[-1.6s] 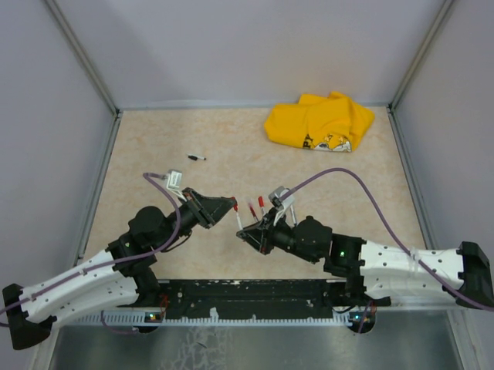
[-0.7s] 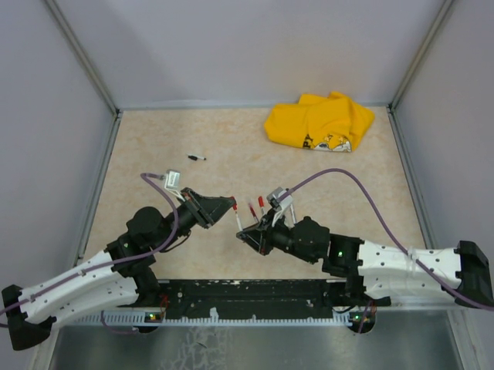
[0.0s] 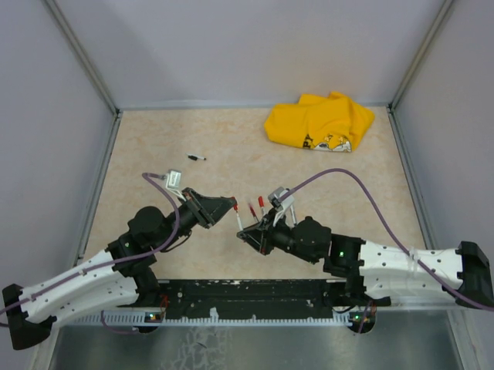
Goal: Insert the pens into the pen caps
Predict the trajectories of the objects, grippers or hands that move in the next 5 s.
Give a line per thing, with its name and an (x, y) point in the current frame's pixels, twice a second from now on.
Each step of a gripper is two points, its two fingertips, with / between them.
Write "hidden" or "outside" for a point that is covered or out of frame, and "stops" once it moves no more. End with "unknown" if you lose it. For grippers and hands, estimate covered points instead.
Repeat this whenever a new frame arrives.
white pen with red tip: (239, 224) (242, 223) (244, 222) (247, 222) (250, 221) (250, 222) (248, 227) (248, 227) (248, 225) (247, 223) (248, 213)
red pen cap: (235, 205) (238, 206) (240, 206) (243, 208) (246, 208) (246, 207) (244, 214) (244, 215) (244, 213) (243, 211) (243, 202)
robot's left gripper: (234, 200)/(235, 200) (236, 200)/(237, 200) (239, 202)/(240, 202) (244, 204)/(245, 204) (247, 204)/(247, 204) (244, 205)/(251, 208) (241, 204)/(249, 207) (244, 206)/(249, 207) (247, 207)/(249, 208) (248, 206)/(248, 206) (247, 196)/(247, 196)
robot's right gripper: (239, 232)/(240, 231) (239, 232)/(240, 231) (244, 231)/(245, 230) (246, 230)/(247, 229) (250, 228)/(251, 227) (249, 228)/(250, 227) (247, 237)/(249, 236) (248, 235)/(249, 234) (247, 233)/(248, 232) (247, 231)/(248, 230) (249, 218)/(250, 217)

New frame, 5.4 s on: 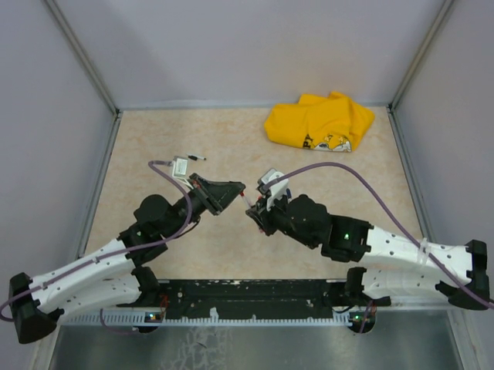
white pen with red tip: (247, 203) (245, 191) (243, 181) (245, 178) hidden hidden hidden (256, 191) (262, 202) (270, 216) (274, 229)
red pen cap: (241, 192) (238, 180) (237, 172) hidden hidden hidden hidden (250, 179) (259, 189) (269, 201) (276, 214)
robot's left gripper: (245, 187)/(245, 187) (244, 176)/(244, 176) (242, 168)/(242, 168) (246, 166)/(246, 166) (250, 170)/(250, 170) (251, 173)/(251, 173) (254, 176)/(254, 176) (256, 180)/(256, 180) (257, 203)/(260, 205) (249, 210)/(256, 215) (242, 209)/(249, 215)
robot's right gripper: (248, 208)/(249, 206) (246, 195)/(248, 193) (245, 184)/(246, 182) (248, 182)/(250, 180) (251, 185)/(253, 184) (253, 188)/(255, 187) (255, 189)/(256, 188) (258, 193)/(259, 192) (258, 214)/(259, 213) (263, 222)/(264, 221) (270, 235)/(271, 234)

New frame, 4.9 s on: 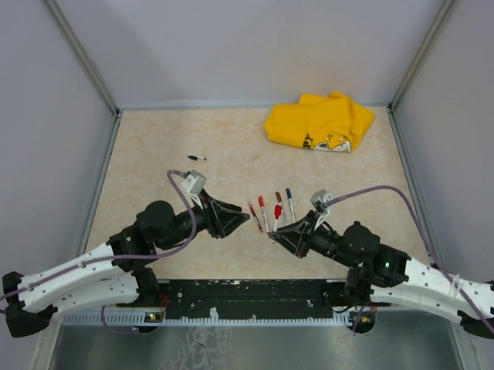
white pen with red tip: (276, 227) (269, 238) (256, 239) (252, 234) (252, 234) (257, 230) (260, 224) (260, 219) (262, 214) (265, 213) (266, 216)
red pen cap: (277, 211) (271, 225) (254, 225) (250, 218) (250, 218) (255, 215) (257, 209) (257, 204) (257, 197) (260, 198) (262, 201)
robot's left gripper: (242, 209)/(249, 215) (239, 211)/(246, 217) (234, 205)/(244, 216) (250, 211)/(256, 219) (256, 218)/(256, 218) (262, 216)/(263, 216) (265, 214)/(265, 214) (265, 209)/(265, 209) (265, 202)/(265, 203) (270, 204)/(270, 204) (272, 207)/(273, 208)
robot's right gripper: (270, 232)/(271, 231) (265, 244)/(265, 243) (254, 245)/(255, 244) (249, 240)/(249, 239) (248, 241)/(249, 239) (253, 235)/(254, 234) (259, 229)/(260, 228) (258, 221)/(259, 219) (258, 212)/(260, 210) (263, 212)/(264, 211) (267, 215)/(268, 213)

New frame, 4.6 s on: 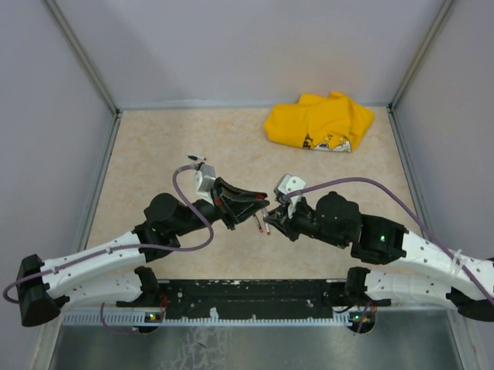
white pen with red tip: (266, 214) (266, 217) (267, 221) (266, 225) (265, 230) (264, 235) hidden hidden hidden hidden (243, 224)
red pen cap: (261, 198) (262, 202) (263, 206) (262, 210) (262, 214) (262, 219) (255, 217) (247, 212) (238, 208) hidden hidden
robot's left gripper: (270, 205)/(271, 206) (273, 209)/(273, 209) (271, 211)/(271, 212) (269, 216)/(269, 217) (269, 219)/(269, 219) (268, 222)/(269, 224) (261, 222)/(265, 232) (236, 202)/(247, 210) (196, 187)/(212, 187) (184, 197)/(200, 198) (183, 201)/(200, 201)
robot's right gripper: (265, 214)/(266, 212) (268, 216)/(270, 215) (268, 221)/(269, 220) (265, 229)/(266, 228) (263, 233)/(264, 232) (261, 239)/(262, 237) (261, 238)/(262, 237) (268, 230)/(269, 229) (244, 226)/(245, 226) (239, 225)/(241, 225) (243, 229)/(245, 228)

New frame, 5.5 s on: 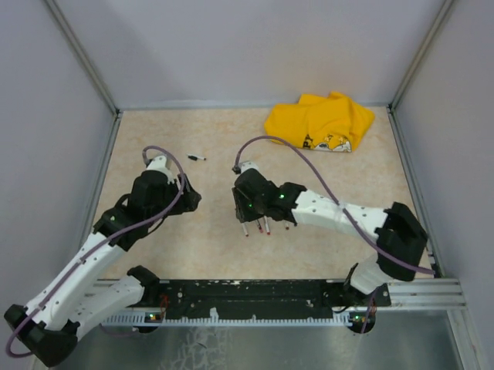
white pen with black tip: (199, 158) (199, 158) (199, 158) (199, 158) (197, 161) (199, 182) (213, 220) (218, 238) stops
black pen cap: (192, 158) hidden hidden hidden hidden (197, 183) (211, 221) (215, 238) stops
robot's left gripper: (181, 198)/(199, 196) (182, 173)/(200, 166) (184, 160)/(199, 151) (187, 157)/(201, 148) (190, 159)/(195, 157) (192, 177)/(196, 176) (216, 223)/(220, 223) (213, 235)/(222, 234) (212, 234)/(223, 233) (217, 234)/(225, 234) (218, 236)/(225, 236)
robot's right gripper: (238, 215)/(244, 213) (264, 229)/(270, 227) (277, 235)/(284, 234) (280, 239)/(286, 238) (281, 239)/(287, 238) (281, 239)/(287, 238) (281, 239)/(287, 238) (281, 242)/(287, 241) stops

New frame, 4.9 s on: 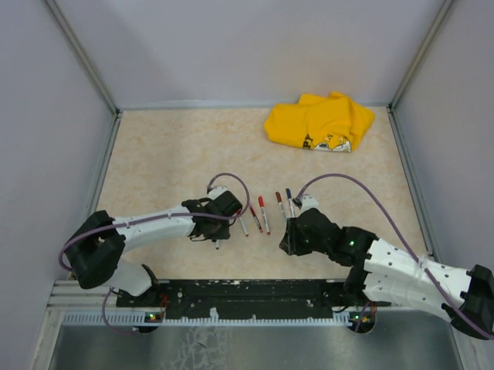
white pen with black tip: (218, 239) (221, 236) (237, 224) (249, 213) (253, 213) (257, 214) (256, 217) (255, 220) (256, 221) (257, 223) (266, 230)
robot's left gripper: (218, 235)/(225, 235) (220, 237)/(224, 238) (233, 231)/(234, 231) (250, 214)/(251, 214) (256, 214)/(256, 214) (258, 218)/(258, 218) (253, 213)/(259, 214) (257, 213)/(257, 213) (257, 214)/(257, 214) (242, 215)/(248, 215) (208, 236)/(218, 235)
robot's right gripper: (281, 245)/(287, 244) (280, 245)/(287, 244) (278, 241)/(285, 240) (262, 228)/(269, 227) (253, 223)/(259, 222) (254, 223)/(255, 223) (252, 228)/(253, 228) (252, 229)/(253, 229) (251, 223)/(253, 222) (257, 226)/(258, 225) (266, 233)/(267, 233)

